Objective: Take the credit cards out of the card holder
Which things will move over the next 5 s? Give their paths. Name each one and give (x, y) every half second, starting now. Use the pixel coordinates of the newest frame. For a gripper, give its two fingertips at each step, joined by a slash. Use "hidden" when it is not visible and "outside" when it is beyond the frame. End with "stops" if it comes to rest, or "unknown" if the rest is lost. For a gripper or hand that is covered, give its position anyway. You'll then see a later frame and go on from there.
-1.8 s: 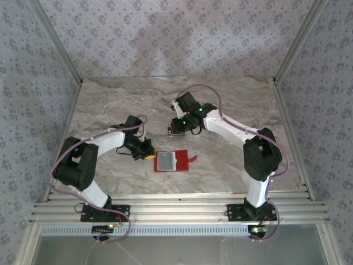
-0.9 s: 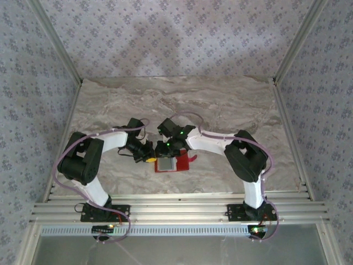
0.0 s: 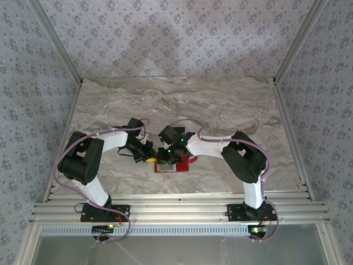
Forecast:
robot's right gripper: (159, 163)/(162, 163) (163, 162)/(170, 162) (177, 161)/(187, 159) (182, 158)/(191, 156) (169, 158)/(173, 159) (165, 160)/(169, 160) (168, 160)/(172, 160) (170, 161)/(174, 161) (167, 160)/(170, 160) (166, 161)/(169, 161) (162, 161)/(166, 161)

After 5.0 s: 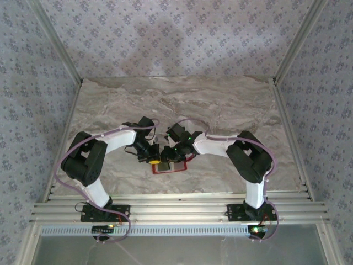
black credit card: (164, 162) (167, 162) (167, 162) (167, 162) (168, 162) (168, 161) (173, 158) (177, 150) (177, 140) (176, 130) (177, 130)
robot's left gripper: (157, 163)/(158, 162) (156, 163)/(158, 162) (159, 159)/(160, 159) (160, 163)/(160, 163) (160, 163)/(160, 163) (159, 164)/(159, 164) (156, 163)/(158, 163) (150, 156)/(152, 155) (150, 162)/(151, 161) stops
robot's right gripper: (162, 161)/(166, 161) (165, 161)/(170, 161) (167, 158)/(173, 159) (169, 160)/(173, 160) (168, 161)/(172, 161) (169, 161)/(170, 161) (176, 157)/(176, 157) (183, 145)/(183, 145) (183, 131)/(183, 131) (178, 125)/(178, 125) (177, 127)/(177, 127)

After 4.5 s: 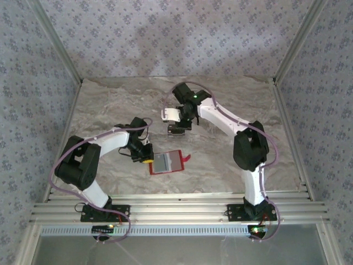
robot's right gripper: (178, 125)/(178, 125) (177, 127)/(177, 127) (178, 130)/(178, 127) (177, 119)/(178, 115) (173, 134)/(176, 132) (163, 153)/(165, 153) (154, 162)/(156, 163) (156, 164)/(160, 165) (162, 163)/(171, 162) (175, 161)/(185, 159) (175, 158)/(182, 157)

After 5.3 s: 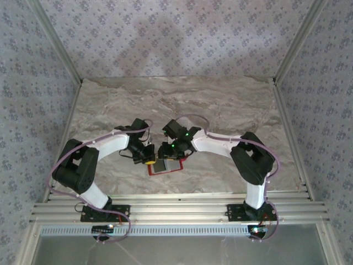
black credit card: (159, 163) (160, 163) (161, 163) (162, 163) (163, 163) (163, 163) (163, 163) (164, 161) (168, 157) (172, 153) (176, 148)
robot's right gripper: (161, 157)/(167, 158) (159, 161)/(164, 161) (161, 160)/(166, 161) (161, 157)/(166, 157) (165, 157)/(170, 157) (165, 161)/(169, 162) (164, 160)/(167, 161) (164, 160)/(166, 160) (170, 158)/(170, 158) (177, 157)/(177, 157) (179, 146)/(179, 146)

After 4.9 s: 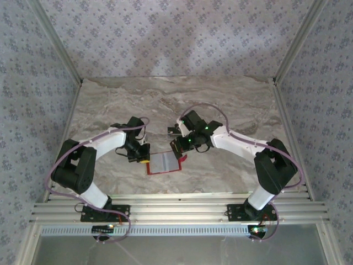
black credit card: (176, 149) (176, 142) (177, 135) (177, 130) stops
robot's right gripper: (178, 148)/(178, 148) (182, 139)/(182, 139) (184, 132)/(184, 132) (179, 125)/(179, 125) (178, 130)/(178, 130) (177, 130)/(177, 127) (175, 117)/(176, 113) (175, 126)/(177, 126) (161, 152)/(164, 153) (152, 162)/(155, 162) (154, 162)/(160, 163)

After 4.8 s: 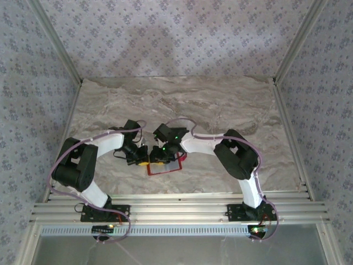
robot's right gripper: (152, 162)/(157, 163) (158, 162)/(167, 162) (167, 159)/(178, 157) (173, 159)/(182, 157) (166, 158)/(174, 158) (163, 158)/(171, 158) (163, 158)/(171, 158) (158, 158)/(165, 159) (157, 159)/(164, 160) (161, 158)/(168, 159) (167, 162)/(175, 162)

